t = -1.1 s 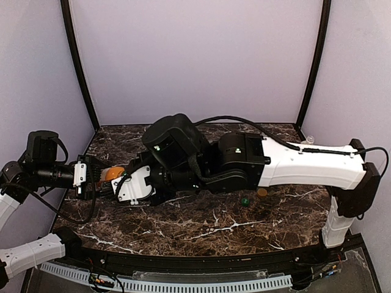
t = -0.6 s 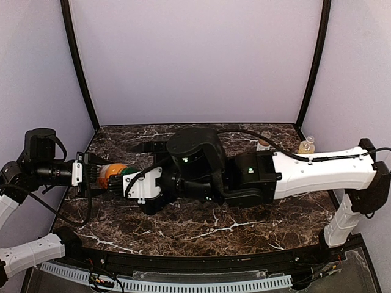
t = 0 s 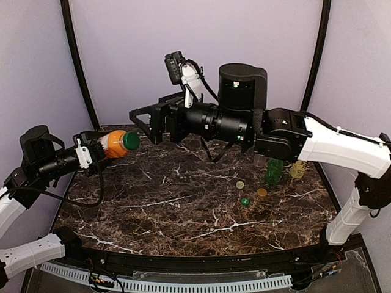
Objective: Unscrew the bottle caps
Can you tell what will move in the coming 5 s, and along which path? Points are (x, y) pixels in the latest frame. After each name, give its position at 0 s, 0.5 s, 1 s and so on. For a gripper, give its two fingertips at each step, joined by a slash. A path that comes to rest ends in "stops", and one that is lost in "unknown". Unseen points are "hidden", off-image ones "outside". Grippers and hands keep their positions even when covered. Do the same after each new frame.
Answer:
orange juice bottle: (112, 145) (112, 139) (111, 136) (110, 153) (110, 180) (112, 189) (114, 191) (120, 175) (124, 172) (119, 175) (118, 176)
large dark green cap: (131, 140) (130, 134) (131, 131) (131, 149) (129, 179) (129, 193) (130, 184) (178, 129) hidden (257, 214) (257, 214)
robot's left gripper: (113, 133)/(120, 155) (111, 127)/(119, 148) (111, 125)/(119, 145) (111, 128)/(119, 148) (117, 166)/(117, 188) (118, 179)/(116, 201) (120, 181)/(117, 203) (120, 165)/(123, 186) (126, 175)/(130, 188) (121, 177)/(126, 188) (121, 178)/(125, 190)
robot's right gripper: (130, 115)/(158, 102) (124, 128)/(147, 131) (125, 130)/(138, 132) (125, 136)/(134, 135) (128, 186)/(130, 171) (134, 199)/(127, 186) (134, 193)/(129, 180) (194, 131)/(203, 123) (263, 213)/(272, 211) (258, 215)/(270, 213) (209, 189)/(234, 178)

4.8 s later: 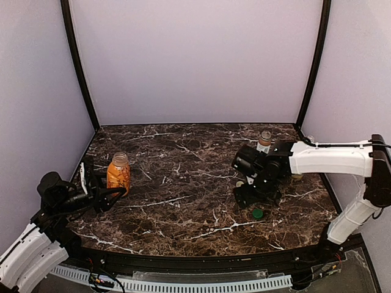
orange juice bottle: (119, 175) (117, 178) (117, 179) (117, 179) (122, 179) (153, 170) (221, 152) (230, 159) stops
robot's left gripper: (120, 177)/(125, 188) (121, 179)/(124, 193) (121, 179)/(124, 193) (120, 178)/(123, 192) (120, 178)/(123, 192) (115, 170)/(123, 189) (111, 167)/(123, 183) (111, 168)/(123, 181) (110, 168)/(122, 181) (109, 167)/(121, 180) (104, 164)/(118, 176)
robot's right gripper: (238, 206)/(263, 198) (123, 167)/(140, 149) (106, 165)/(116, 154) (106, 164)/(115, 155) (108, 164)/(113, 159) (140, 152)/(147, 146) (221, 147)/(229, 144) (224, 149)/(231, 147) (223, 151)/(237, 147) (224, 134)/(246, 127) (294, 113)/(319, 117)

